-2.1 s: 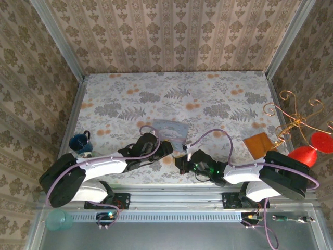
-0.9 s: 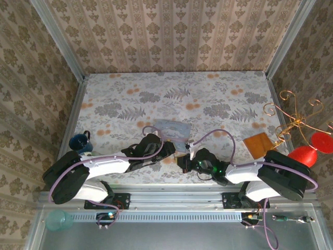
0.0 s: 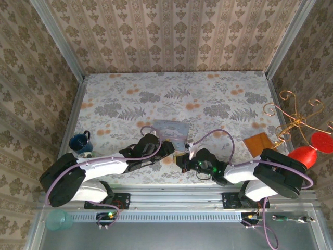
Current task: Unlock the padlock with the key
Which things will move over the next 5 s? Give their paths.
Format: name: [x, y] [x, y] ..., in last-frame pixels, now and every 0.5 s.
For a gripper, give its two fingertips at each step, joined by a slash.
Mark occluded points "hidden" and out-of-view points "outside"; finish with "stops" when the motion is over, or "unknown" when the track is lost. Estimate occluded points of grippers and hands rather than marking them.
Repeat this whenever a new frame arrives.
small silver key: [173, 156] [173, 156] [173, 156] [174, 155] [174, 155] [175, 155] [175, 154] [175, 154] [175, 154] [175, 152] [176, 149]
robot's left gripper: [170, 149]/[174, 147] [169, 150]/[173, 148] [169, 150]/[172, 148] [168, 149]/[172, 147] [164, 149]/[168, 147] [163, 152]/[167, 151] [161, 148]/[168, 148] [169, 149]/[174, 149] [173, 150]/[176, 150] [176, 148]/[176, 148] [176, 141]/[176, 141]

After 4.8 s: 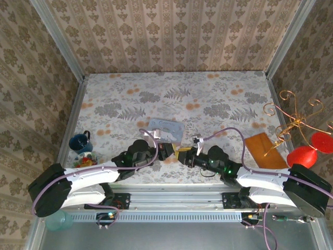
small silver key: [175, 150] [177, 148] [180, 145] [180, 145] [182, 147] [183, 148] [184, 151] [181, 154] [179, 157] [176, 159] [172, 157]
robot's left gripper: [175, 145]/[175, 145] [177, 140]/[177, 140] [180, 140]/[180, 140] [181, 139]/[181, 139] [181, 138]/[181, 138] [162, 141]/[169, 140] [154, 155]/[163, 156] [160, 152]/[169, 153] [161, 151]/[166, 152] [163, 151]/[167, 150] [168, 151]/[172, 149]
robot's right gripper: [176, 152]/[179, 150] [176, 151]/[178, 149] [180, 147]/[181, 146] [180, 147]/[181, 146] [180, 147]/[180, 147] [187, 148]/[187, 148] [186, 154]/[186, 154] [185, 155]/[185, 155] [183, 157]/[184, 157] [178, 162]/[178, 162] [173, 158]/[174, 158]

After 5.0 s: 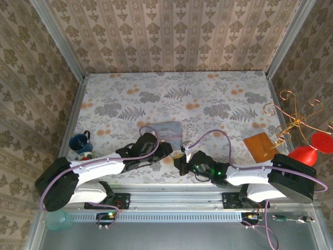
robot's right gripper: [173, 158]/[174, 158] [173, 159]/[174, 159] [173, 159]/[173, 159] [173, 159]/[173, 158] [173, 159]/[173, 158] [174, 157]/[174, 157] [175, 157]/[176, 157] [176, 154]/[176, 154] [174, 155]/[180, 151] [173, 160]/[179, 154] [172, 161]/[178, 154]

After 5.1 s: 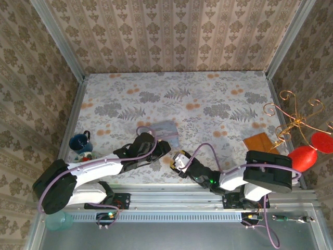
light blue plastic cartoon case: [162, 135] [162, 136] [162, 135] [161, 135] [161, 134] [161, 132] [159, 131] [154, 133] stops
robot's left gripper: [167, 149]/[170, 147] [166, 150]/[169, 148] [166, 149]/[169, 147] [167, 148]/[169, 146] [167, 148]/[170, 145] [167, 145]/[169, 142] [165, 142]/[167, 140] [159, 147]/[163, 145] [156, 154]/[161, 154] [149, 149]/[159, 148] [130, 143]/[141, 140]
robot's right gripper: [172, 161]/[178, 153] [171, 157]/[175, 152] [172, 150]/[175, 148] [169, 154]/[172, 153] [170, 152]/[171, 152] [169, 149]/[170, 149] [168, 147]/[168, 147] [169, 147]/[173, 148] [179, 150]/[184, 149] [174, 154]/[180, 153] [163, 158]/[169, 157]

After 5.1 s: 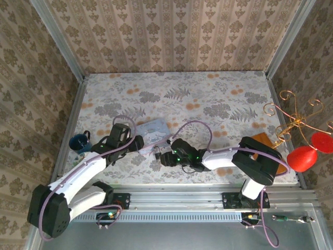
light blue plastic cartoon case: [153, 135] [153, 135] [154, 134] [156, 132] [158, 130] [160, 129] [161, 128] stops
small black padlock: [157, 154] [158, 153] [158, 153] hidden hidden hidden hidden hidden hidden [187, 144] [188, 144]
small silver key: [158, 160] hidden hidden hidden hidden hidden hidden hidden hidden [186, 150] [186, 150]
robot's left gripper: [130, 143]/[141, 141] [133, 143]/[143, 141] [134, 142]/[143, 140] [142, 145]/[150, 143] [145, 144]/[153, 141] [147, 143]/[155, 141] [146, 143]/[155, 140] [143, 148]/[152, 146] [146, 136]/[157, 134] [144, 138]/[155, 137] [123, 137]/[140, 135]
robot's right gripper: [162, 158]/[168, 157] [158, 156]/[163, 155] [160, 155]/[162, 154] [165, 151]/[167, 151] [167, 146]/[168, 146] [171, 140]/[173, 141] [174, 141]/[176, 141] [175, 136]/[177, 137] [179, 138]/[181, 139] [184, 141]/[186, 143] [184, 145]/[200, 147]

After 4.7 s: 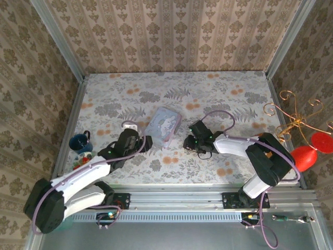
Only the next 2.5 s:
robot's left gripper: [138, 139]/[149, 138] [115, 134]/[134, 133] [94, 129]/[114, 127] [95, 125]/[114, 124] [99, 117]/[117, 117] [99, 119]/[116, 118]
robot's right gripper: [186, 145]/[191, 147] [187, 138]/[205, 137] [207, 132]/[225, 124] [212, 122]/[229, 116] [219, 115]/[236, 113] [221, 114]/[238, 113]

